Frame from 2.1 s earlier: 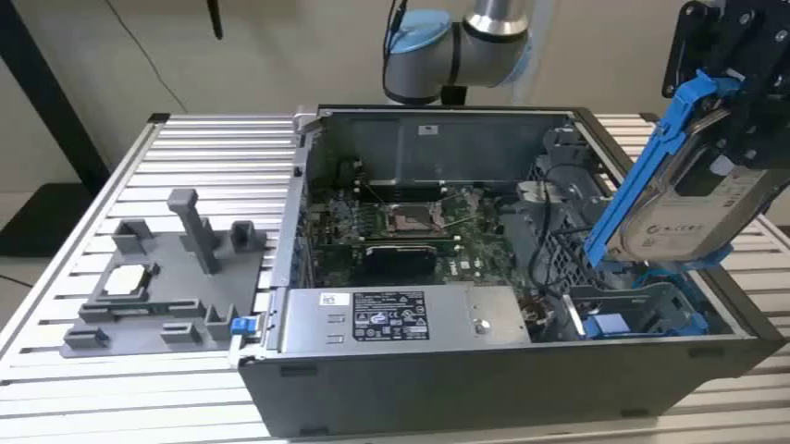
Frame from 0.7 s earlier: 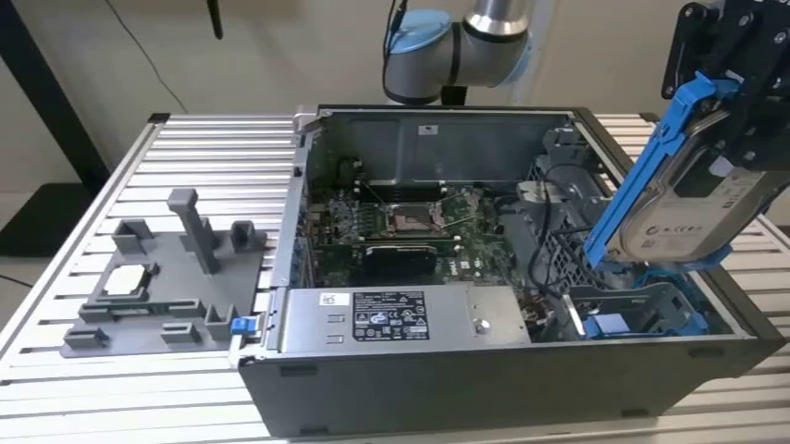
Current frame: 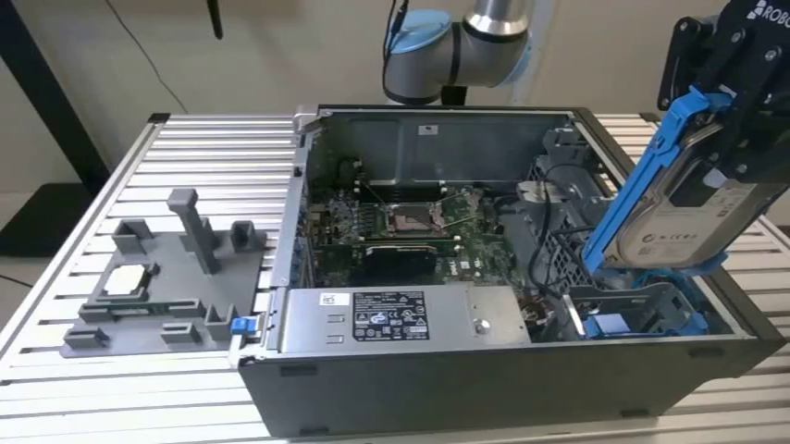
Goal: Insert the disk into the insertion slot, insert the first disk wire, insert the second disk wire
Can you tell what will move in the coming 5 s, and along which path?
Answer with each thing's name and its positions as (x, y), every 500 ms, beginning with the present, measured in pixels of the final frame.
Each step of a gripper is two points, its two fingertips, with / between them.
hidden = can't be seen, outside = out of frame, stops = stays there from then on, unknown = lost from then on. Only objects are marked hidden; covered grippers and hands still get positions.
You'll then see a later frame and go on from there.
hard disk in blue caddy: (694, 195) (691, 200) (690, 204) (689, 206) (688, 207) (687, 209) (685, 212) (684, 216) (682, 221) (680, 225) (675, 236)
gripper: (672, 192)/(672, 192) (671, 198)/(671, 198) (669, 202)/(669, 202) (669, 203)/(669, 203) (668, 204)/(668, 204) (667, 206)/(667, 206) (666, 207)/(666, 207) (665, 209)/(665, 209) (662, 214)/(662, 214) (658, 222)/(658, 222) (655, 230)/(655, 230)

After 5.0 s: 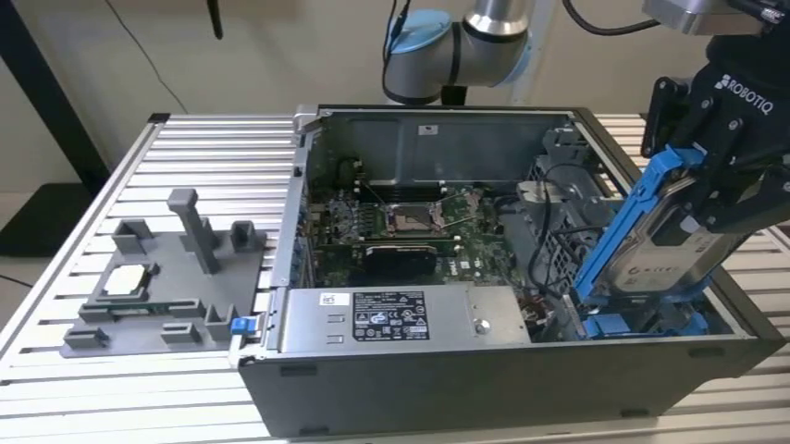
hard disk in blue caddy: (675, 236) (673, 242) (671, 247) (669, 252) (666, 255) (662, 260) (660, 263) (656, 269) (641, 290) (626, 310) (620, 318)
gripper: (655, 230)/(655, 230) (654, 238)/(654, 238) (654, 245)/(654, 245) (649, 249)/(649, 249) (643, 250)/(643, 250) (637, 255)/(637, 255) (633, 259)/(633, 259) (633, 259)/(633, 259) (633, 260)/(633, 260) (616, 215)/(669, 290) (618, 210)/(672, 284)

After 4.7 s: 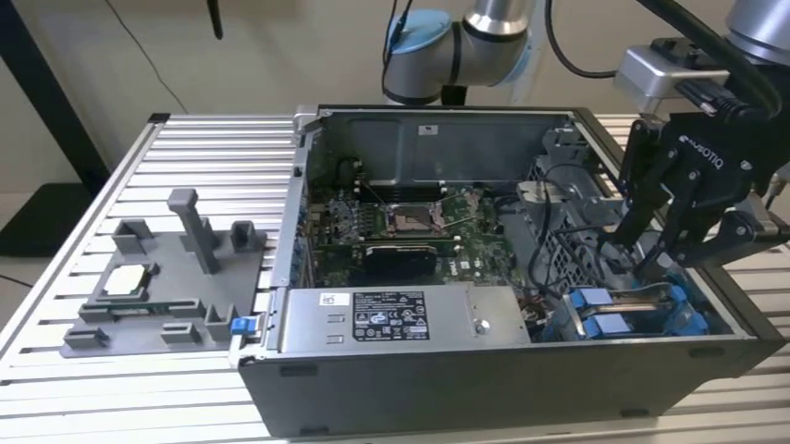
gripper: (616, 215)/(670, 290) (619, 206)/(673, 280) (613, 196)/(665, 266) (605, 192)/(654, 260) (597, 191)/(643, 260) (596, 187)/(640, 257) (596, 183)/(637, 253) (608, 224)/(608, 224) stops

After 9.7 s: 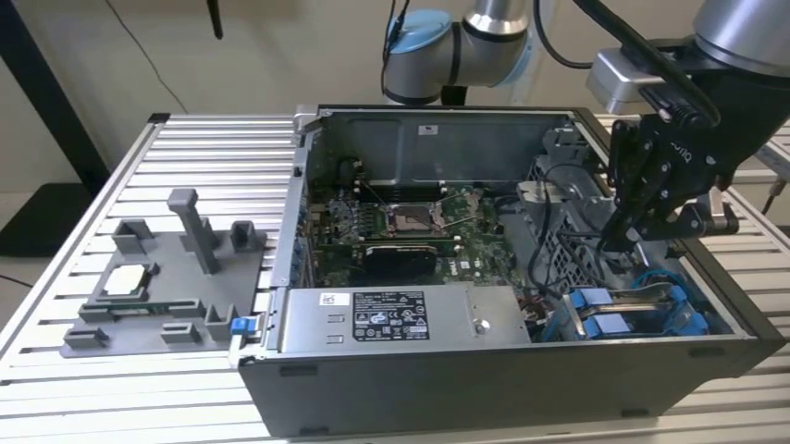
black disk wire with connector: (605, 250) (605, 251) (605, 252) (607, 255) (609, 258) (612, 259) (615, 259) stops
gripper: (614, 243)/(614, 243) (614, 244)/(614, 244) (615, 246)/(615, 246) (623, 256)/(623, 256) (630, 270)/(630, 270) (635, 279)/(635, 279) (641, 283)/(641, 283) (648, 286)/(648, 286) (657, 287)/(657, 287) stops

